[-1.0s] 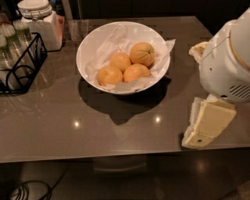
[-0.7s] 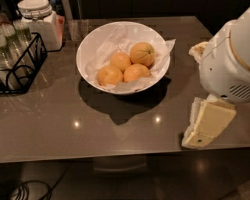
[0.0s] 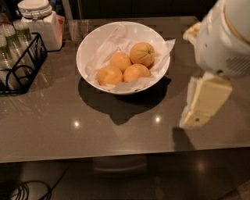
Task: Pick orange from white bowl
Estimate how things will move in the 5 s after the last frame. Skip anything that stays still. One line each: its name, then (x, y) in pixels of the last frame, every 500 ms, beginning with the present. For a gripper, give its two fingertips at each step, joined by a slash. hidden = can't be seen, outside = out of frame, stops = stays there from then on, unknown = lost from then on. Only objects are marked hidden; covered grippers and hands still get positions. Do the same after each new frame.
robot gripper: (187, 126)/(186, 37) (170, 93)/(160, 9) (163, 76)/(152, 0) (161, 68)/(150, 1) (159, 64)/(148, 2) (156, 60)/(146, 4) (155, 59)/(146, 5) (152, 60)/(146, 11) (153, 61)/(147, 15) (154, 63)/(147, 20) (152, 62)/(146, 25)

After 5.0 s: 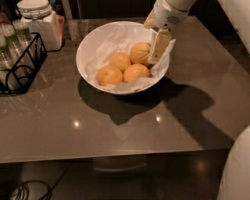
orange: (142, 54) (142, 54) (142, 54) (142, 54) (142, 54) (141, 54) (141, 54) (141, 54) (141, 54) (144, 49) (150, 41)
robot gripper: (152, 62)/(146, 25) (153, 63)/(148, 37) (151, 63)/(147, 39) (148, 63)/(144, 37) (145, 64)/(142, 34) (144, 64)/(140, 37) (143, 64)/(139, 40) (143, 65)/(140, 42) (143, 65)/(140, 43) (144, 60)/(143, 38) (149, 53)/(148, 30)

